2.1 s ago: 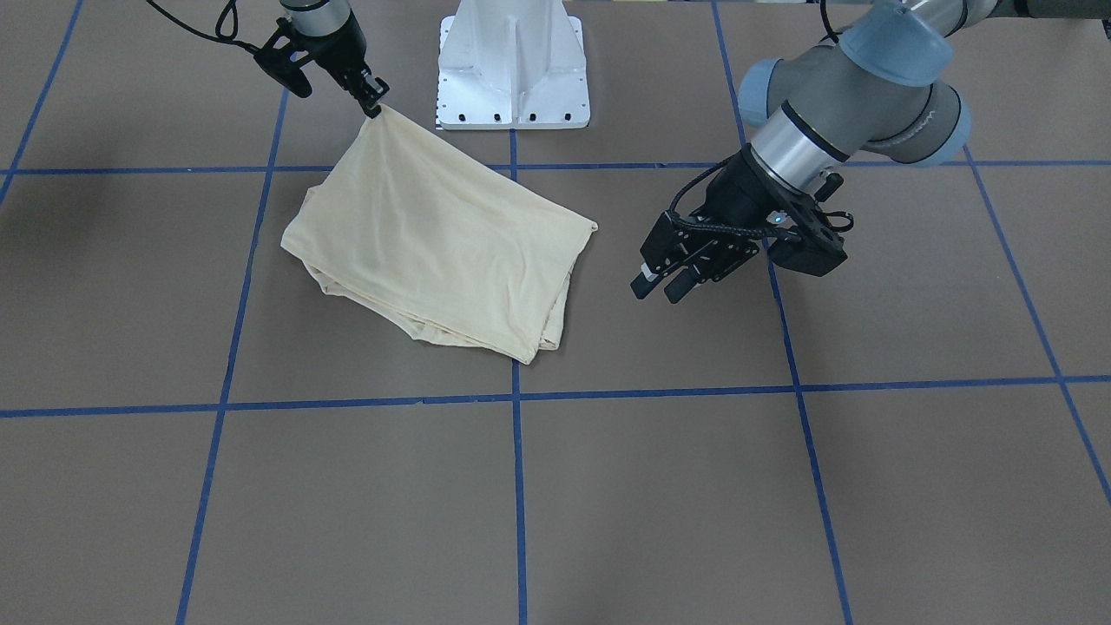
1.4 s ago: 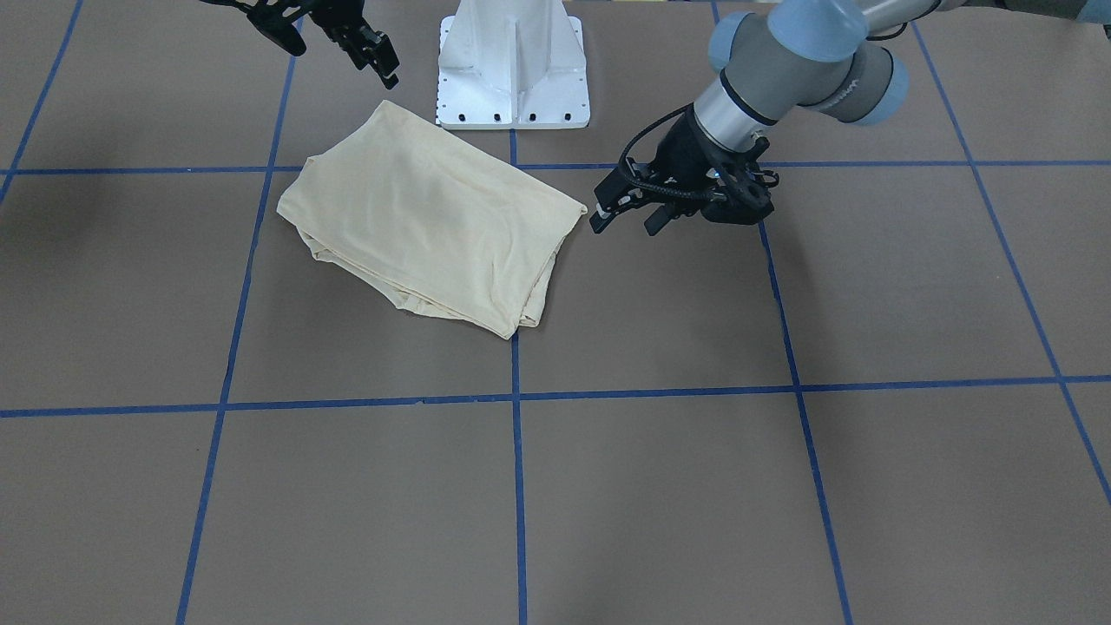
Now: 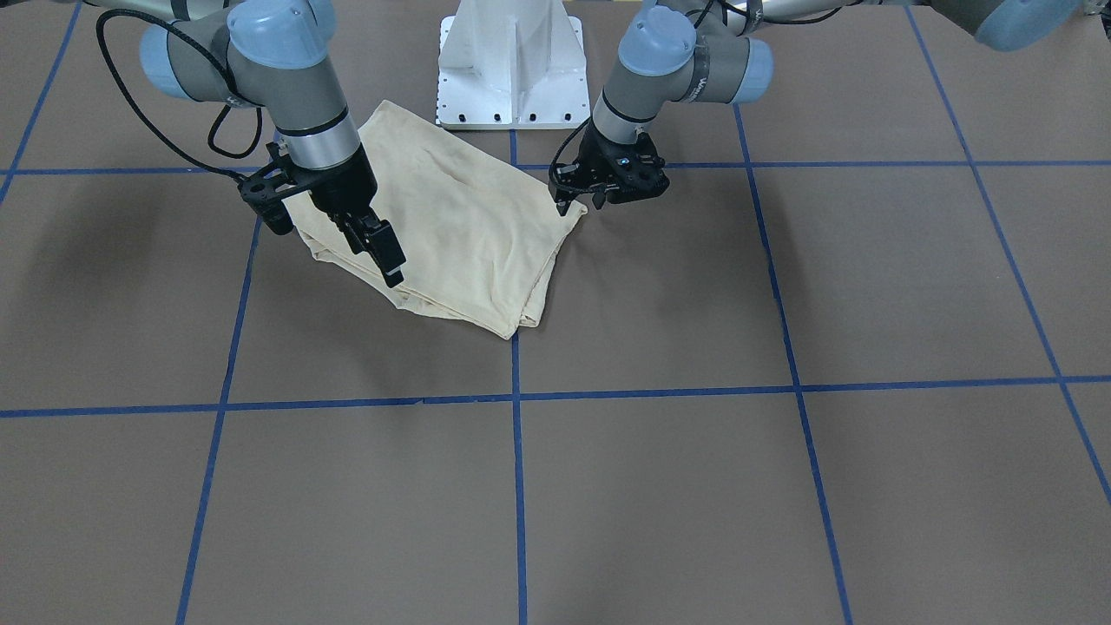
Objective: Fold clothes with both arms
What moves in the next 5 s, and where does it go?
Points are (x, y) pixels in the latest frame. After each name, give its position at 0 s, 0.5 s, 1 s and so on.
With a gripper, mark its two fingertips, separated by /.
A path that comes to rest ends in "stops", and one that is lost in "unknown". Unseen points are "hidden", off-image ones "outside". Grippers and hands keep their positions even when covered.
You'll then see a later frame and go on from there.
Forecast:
cream folded garment: (431, 224) (431, 224) (431, 224) (431, 224) (431, 224) (466, 262) (506, 307) stops
robot's left gripper: (594, 207)/(560, 213) (594, 212)/(562, 217) (591, 213)/(565, 218) (584, 214)/(567, 217) (577, 218)/(576, 218) (596, 279)/(595, 279) (620, 404)/(617, 404) (666, 439)/(625, 441) stops
robot's right gripper: (396, 284)/(363, 253) (393, 289)/(361, 257) (391, 290)/(360, 258) (390, 292)/(358, 260) (385, 300)/(354, 267) (382, 302)/(351, 270) (387, 299)/(355, 266) (444, 251)/(412, 224) (461, 215)/(432, 192) (450, 216)/(422, 192) (440, 217)/(415, 195)

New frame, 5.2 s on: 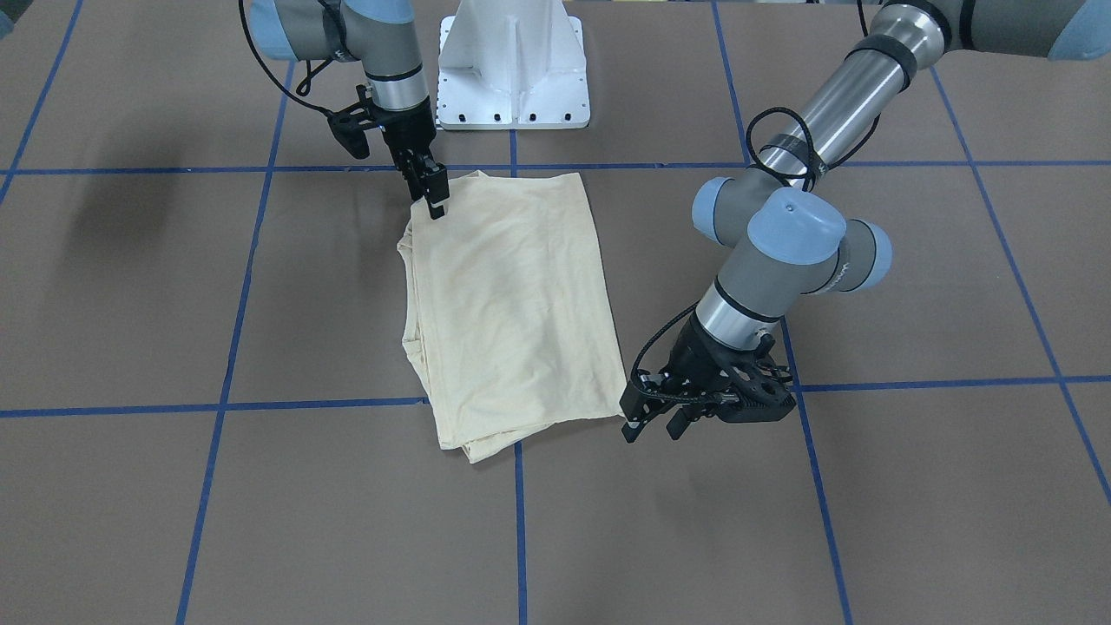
cream folded garment: (509, 309) (509, 309) (509, 309) (507, 304) (507, 302) (507, 302) (507, 302) (507, 302) (507, 302) (500, 284) (503, 292)
robot's left gripper: (669, 436)/(627, 438) (669, 436)/(627, 438) (670, 380)/(632, 378) (640, 236)/(612, 234) (604, 174)/(581, 177) (588, 168)/(567, 174) (580, 166)/(559, 171) (573, 170)/(559, 174) (569, 174)/(565, 175) (563, 157)/(562, 157) (563, 124)/(562, 125)
robot's right gripper: (439, 217)/(418, 197) (435, 210)/(433, 208) (433, 203)/(432, 202) (428, 195)/(426, 194) (429, 193)/(428, 192) (429, 193)/(428, 192) (429, 193)/(428, 192) (429, 193)/(428, 192) (429, 192)/(427, 191) (426, 185)/(425, 184) (423, 175)/(421, 173)

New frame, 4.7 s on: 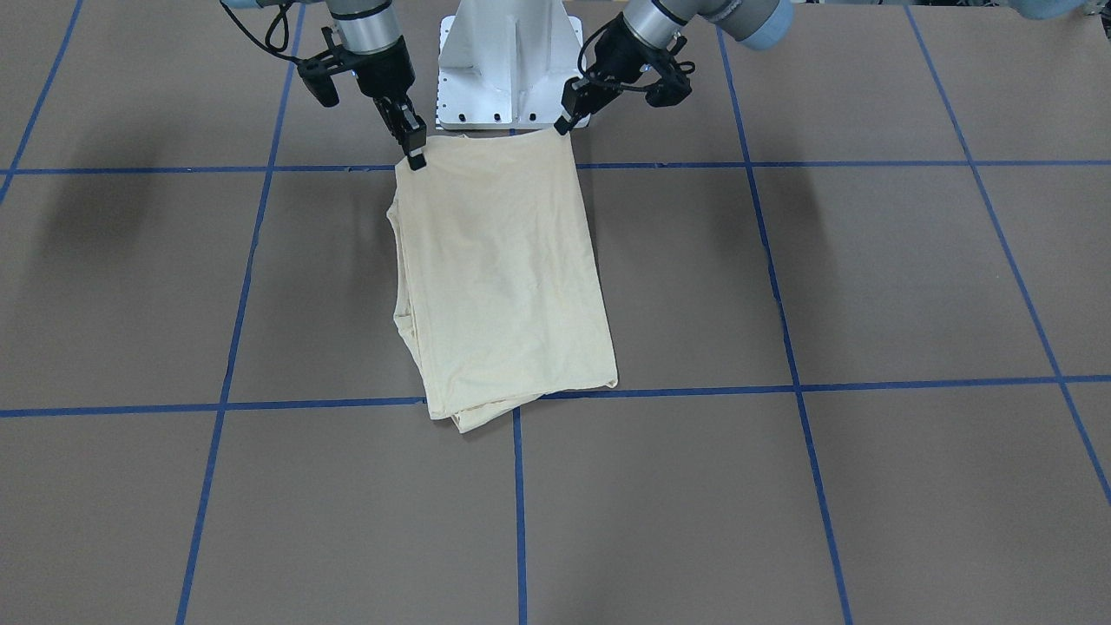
cream folded garment: (498, 278) (505, 299) (512, 321) (515, 336) (513, 345) stops
robot's left gripper: (559, 133)/(558, 133) (574, 155)/(572, 155) (613, 273)/(612, 273) (620, 342)/(619, 342) (645, 381)/(635, 385) (676, 392)/(645, 402) (730, 377)/(692, 372) (886, 360)/(842, 344) (1092, 318)/(1039, 296) outside outside
robot's right gripper: (419, 169)/(418, 167) (427, 204)/(426, 202) (439, 299)/(438, 297) (449, 370)/(447, 368) (452, 439)/(437, 423) (440, 476)/(394, 432) (336, 488)/(282, 451) (131, 461)/(70, 439) outside outside outside

